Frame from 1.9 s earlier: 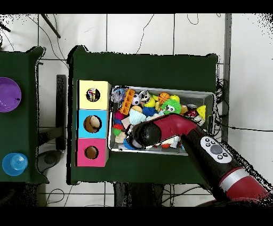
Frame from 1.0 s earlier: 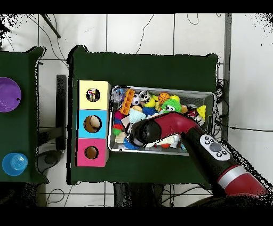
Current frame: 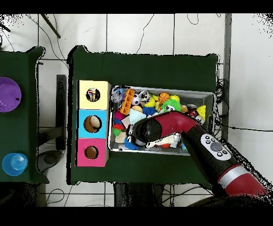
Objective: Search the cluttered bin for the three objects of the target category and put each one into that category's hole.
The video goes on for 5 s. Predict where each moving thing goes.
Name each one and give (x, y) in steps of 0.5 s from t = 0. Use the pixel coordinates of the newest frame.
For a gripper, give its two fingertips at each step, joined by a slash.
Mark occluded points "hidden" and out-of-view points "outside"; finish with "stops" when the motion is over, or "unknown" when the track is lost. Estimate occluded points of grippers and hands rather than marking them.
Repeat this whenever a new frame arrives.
light blue cloth: (144, 121) (144, 121) (144, 121) (146, 120) (155, 115) (165, 105) (173, 103) (174, 104) (172, 104) stops
gripper: (130, 131)/(138, 133) (133, 132)/(141, 134) (139, 134)/(139, 134) (140, 133)/(140, 133) (161, 116)/(161, 116) (169, 103)/(169, 103) (185, 104)/(185, 104) (194, 106)/(199, 109) (193, 105)/(202, 109) (185, 110)/(192, 116) (166, 133)/(173, 137)

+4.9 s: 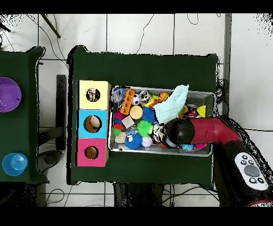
blue spiky ball with eyes: (133, 140) (133, 140) (133, 140) (133, 140) (133, 140) (133, 140) (133, 139) (134, 137) (137, 133) (144, 125) (158, 117)
gripper: (169, 131)/(176, 135) (153, 138)/(160, 141) (145, 139)/(153, 142) (137, 140)/(144, 143) (128, 141)/(136, 144) (124, 142)/(131, 145) (128, 141)/(128, 141) (129, 138)/(129, 138) (138, 134)/(138, 134) (148, 127)/(148, 127) (166, 120)/(166, 120)

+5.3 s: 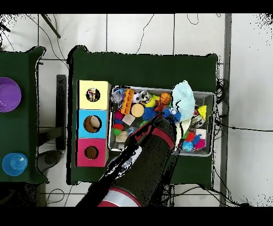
light blue cloth: (183, 101) (192, 103) stops
blue spiky ball with eyes: (172, 115) (179, 113) (183, 113) (188, 116) (190, 123) (190, 125) stops
green spiky ball with eyes: (176, 108) (177, 107) (177, 107) (175, 108) (175, 108) (175, 108) (174, 109) (168, 109) (161, 110) (160, 111) (159, 111)
gripper: (176, 117)/(176, 117) (183, 115)/(183, 115) (185, 115)/(185, 115) (189, 116)/(191, 117) (188, 112)/(195, 118) (186, 110)/(193, 117) (174, 109)/(178, 115) (161, 110)/(167, 115) (154, 111)/(160, 116) (150, 113)/(156, 118) (148, 113)/(154, 118)

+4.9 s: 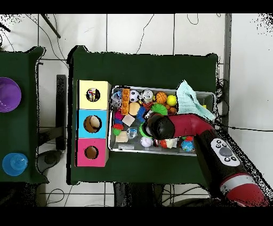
gripper: (148, 113)/(154, 118) (146, 115)/(152, 120) (135, 121)/(142, 125) (126, 124)/(132, 128) (118, 126)/(125, 129) (115, 126)/(122, 130) (114, 126)/(121, 130) (115, 124)/(122, 128) (117, 120)/(124, 123) stops

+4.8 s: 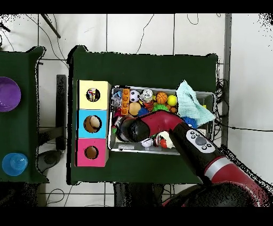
multicolored pom-pom toy: (118, 122) (118, 122) (118, 122) (118, 122) (119, 122) (121, 121) (124, 121) (127, 120) (130, 119) (140, 112) (152, 107)
crushed silver can: (146, 95) (146, 95) (146, 95) (147, 95) (147, 95) (147, 95) (147, 95) (147, 95) (147, 95) (152, 92) (160, 75)
gripper: (116, 120)/(122, 123) (116, 120)/(123, 123) (116, 120)/(123, 122) (120, 119)/(120, 119) (120, 117)/(120, 117) (125, 117)/(125, 117) (132, 116)/(132, 116) (140, 113)/(140, 113) (147, 110)/(147, 110) (150, 107)/(150, 107) (159, 103)/(159, 103)

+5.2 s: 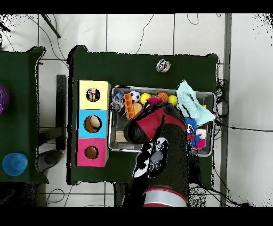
multicolored pom-pom toy: (156, 107) (171, 108) (175, 107) (178, 105) (180, 103) (181, 103) (181, 104) (183, 104) (184, 106) (183, 112) (178, 119)
gripper: (165, 102)/(165, 102) (172, 102)/(172, 102) (178, 104)/(178, 104) (182, 102)/(182, 102) (184, 101)/(184, 101) (184, 101)/(184, 101) (184, 100)/(184, 100) (185, 103)/(185, 103) (188, 103)/(188, 103) (186, 111)/(186, 111) (178, 117)/(178, 117)

